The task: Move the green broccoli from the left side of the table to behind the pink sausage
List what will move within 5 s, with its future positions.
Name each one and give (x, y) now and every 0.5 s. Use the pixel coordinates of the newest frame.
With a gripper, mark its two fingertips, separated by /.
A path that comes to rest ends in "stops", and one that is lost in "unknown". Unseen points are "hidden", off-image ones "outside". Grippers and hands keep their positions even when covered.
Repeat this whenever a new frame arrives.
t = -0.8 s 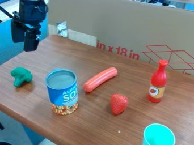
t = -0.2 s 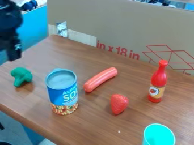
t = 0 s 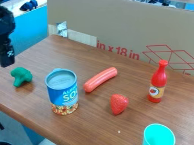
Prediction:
green toy broccoli: (22, 76) (22, 76) (22, 76) (22, 76) (22, 76) (21, 76) (23, 76) (27, 64) (42, 49) (70, 50) (88, 54)
black robot gripper: (0, 57)/(7, 66) (0, 75)/(1, 85) (0, 87)/(4, 96) (0, 90)/(12, 98) (2, 87)/(16, 95) (6, 85)/(18, 90) (11, 86)/(18, 89) (16, 76)/(21, 78) (32, 61)/(38, 63) (62, 61)/(68, 62) (80, 64)/(86, 65)

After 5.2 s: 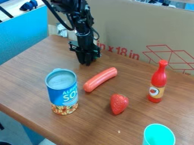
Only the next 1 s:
black robot gripper: (82, 64)/(88, 65) (80, 65)/(91, 68) (75, 69)/(89, 72)

